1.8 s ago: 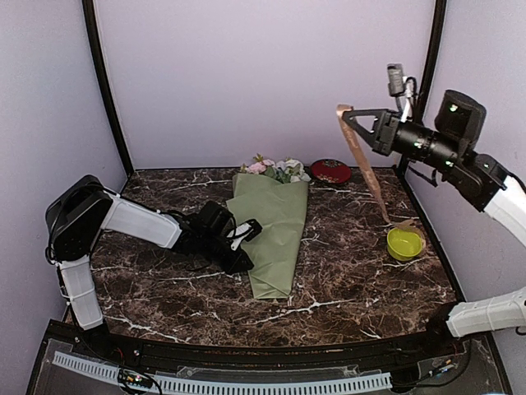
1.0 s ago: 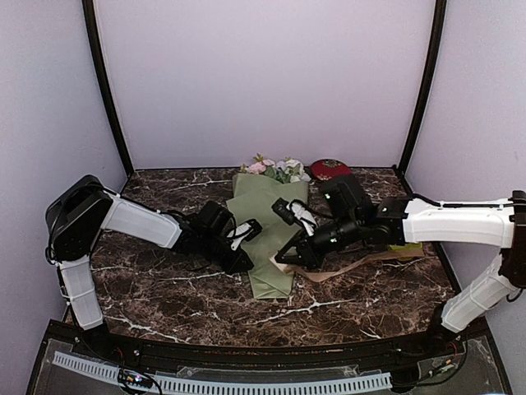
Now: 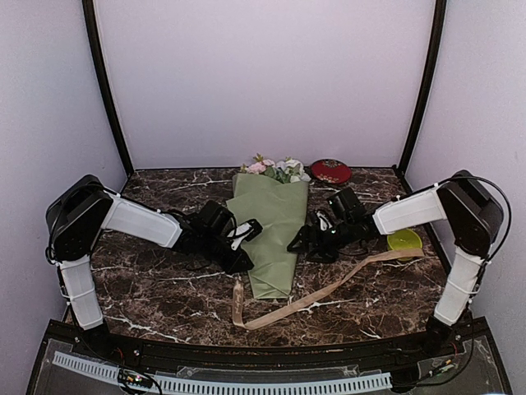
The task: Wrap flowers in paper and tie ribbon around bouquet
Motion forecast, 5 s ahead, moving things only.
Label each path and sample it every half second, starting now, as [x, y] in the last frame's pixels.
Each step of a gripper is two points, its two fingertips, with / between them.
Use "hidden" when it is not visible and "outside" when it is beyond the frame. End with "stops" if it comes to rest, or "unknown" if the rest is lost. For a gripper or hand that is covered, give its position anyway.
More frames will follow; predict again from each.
tan satin ribbon: [323, 292] [323, 292] [323, 292] [323, 292] [323, 292] [323, 292] [323, 292] [309, 277] [296, 249] [280, 238] [266, 235]
robot's left gripper: [250, 267]/[252, 268] [250, 267]/[252, 268] [251, 266]/[252, 268] [251, 265]/[254, 267] [235, 268]/[245, 279] [231, 283]/[243, 296] [239, 288]/[239, 289] [196, 239]/[197, 239] [168, 194]/[168, 194] [135, 154]/[136, 154] [127, 118]/[127, 118]
robot's right gripper: [289, 249]/[307, 258] [284, 236]/[297, 252] [275, 243]/[285, 256] [282, 254]/[282, 254] [283, 256]/[283, 256] [285, 258]/[285, 258] [283, 255]/[283, 255] [280, 244]/[280, 244] [283, 246]/[283, 246] [284, 252]/[284, 252] [284, 257]/[284, 257]

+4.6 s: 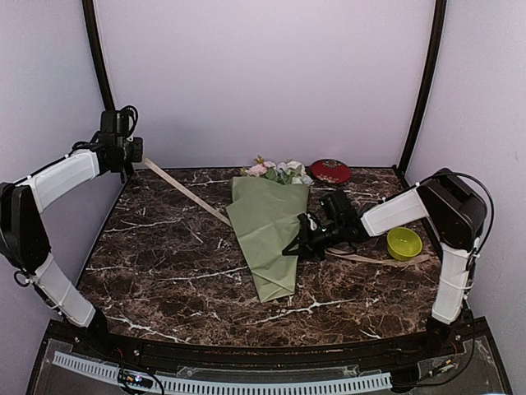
tan satin ribbon: [275, 237] [263, 234] [289, 242] [301, 246] [302, 246] [302, 246] [302, 246] [295, 243] [282, 239] [271, 235] [271, 236]
robot's left gripper: [130, 147]/[130, 147] [158, 116]/[159, 116] [278, 203]/[279, 203] [275, 237]/[275, 237] [275, 239]/[275, 239] [275, 239]/[275, 239] [275, 239]/[275, 239] [274, 239]/[275, 239] [274, 239]/[274, 239] [271, 241]/[271, 241] [260, 229]/[261, 230]
robot's right gripper: [284, 254]/[284, 254] [284, 259]/[284, 259] [284, 259]/[284, 259] [284, 259]/[287, 261] [305, 232]/[333, 235] [343, 261]/[370, 247] [355, 265]/[359, 263] [370, 225]/[370, 225] [313, 180]/[313, 179] [274, 217]/[274, 217] [270, 218]/[270, 218]

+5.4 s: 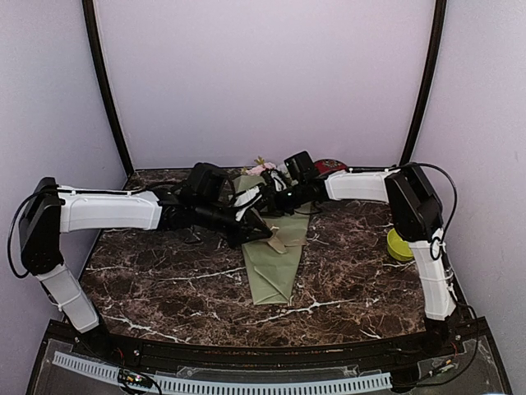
robot's left gripper: [271, 235]/[271, 235] [291, 228]/[291, 228] [278, 206]/[278, 206] [273, 203]/[273, 203] [272, 205]/[272, 205] [255, 197]/[265, 204] [245, 213]/[253, 220] [242, 223]/[242, 223] [235, 222]/[235, 223] [227, 220]/[231, 222] [244, 191]/[248, 199]
robot's right gripper: [255, 213]/[255, 213] [246, 209]/[252, 211] [255, 204]/[268, 209] [286, 202]/[302, 205] [268, 213]/[276, 212] [278, 213]/[278, 213] [279, 218]/[280, 218] [288, 211]/[288, 211] [294, 208]/[294, 208] [294, 222]/[294, 222] [291, 225]/[291, 225]

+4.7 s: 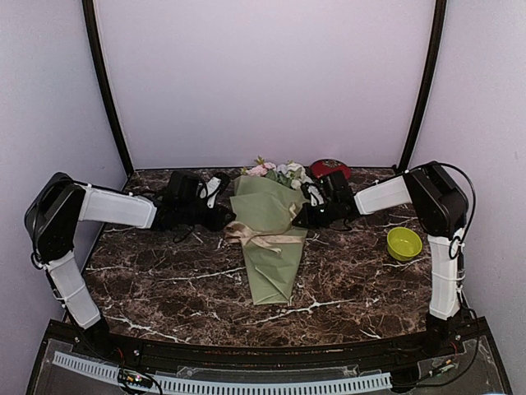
tan satin ribbon: [264, 235] [264, 235] [264, 236] [264, 236] [264, 236] [263, 233] [261, 227] [254, 230] [252, 233] stops
robot's left gripper: [226, 212]/[236, 217] [249, 213]/[250, 224] [247, 233]/[247, 234] [250, 228]/[250, 232] [254, 223]/[255, 228] [252, 223]/[252, 224] [247, 190]/[248, 191] [217, 192]/[217, 192] [161, 223]/[176, 217] [267, 218]/[274, 234] [257, 226]/[260, 242]
robot's right gripper: [293, 223]/[293, 223] [291, 226]/[291, 226] [290, 228]/[290, 228] [290, 229]/[290, 229] [290, 229]/[290, 229] [290, 230]/[291, 230] [284, 214]/[284, 214] [284, 220]/[284, 220] stops

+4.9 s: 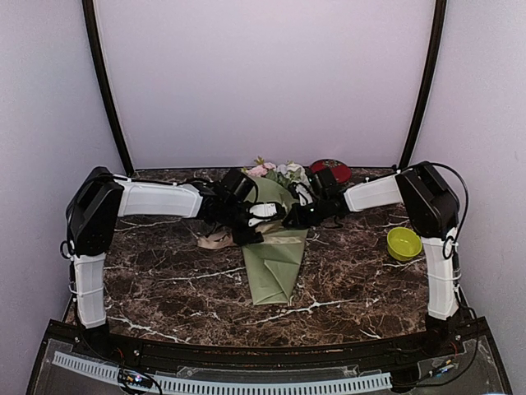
tan satin ribbon: [252, 235] [252, 235] [255, 234] [258, 232] stops
robot's left gripper: [259, 224]/[262, 242] [255, 234]/[255, 236] [264, 225]/[264, 226] [268, 222]/[268, 222] [268, 222]/[268, 222] [270, 217]/[270, 218] [270, 219]/[270, 220] stops
robot's right gripper: [283, 224]/[284, 224] [282, 226]/[282, 226] [279, 238]/[280, 238] [282, 233]/[291, 231] [287, 221]/[294, 220] [279, 243]/[279, 243] [286, 240]/[289, 240] [294, 222]/[296, 223] [289, 243]/[294, 242] stops

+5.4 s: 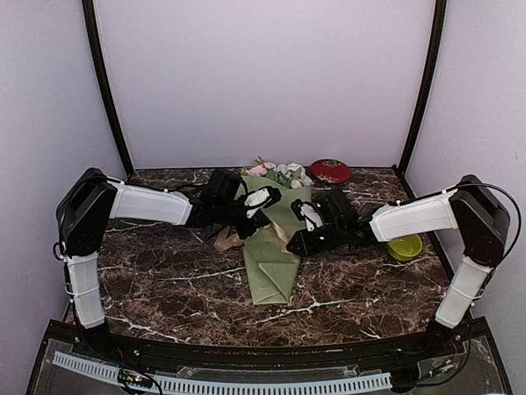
tan satin ribbon: [261, 233] [259, 233] [258, 234] [259, 240] [263, 240] [262, 237] [268, 221] [269, 215] [268, 213] stops
robot's left gripper: [268, 222]/[269, 223] [268, 222]/[268, 222] [267, 222]/[267, 222] [256, 219]/[264, 233] [220, 241]/[225, 260] [216, 244]/[216, 245] [215, 242]/[216, 242] [217, 239]/[217, 239] [234, 215]/[234, 216] [236, 215]/[237, 216] [201, 215]/[201, 215]
robot's right gripper: [287, 248]/[293, 247] [284, 254]/[289, 253] [282, 252]/[282, 252] [280, 258]/[280, 258] [283, 259]/[283, 259] [283, 241]/[283, 241] [291, 189]/[291, 189] [290, 189]/[290, 189] [284, 170]/[284, 170] [282, 172]/[282, 172] [364, 199]/[364, 199]

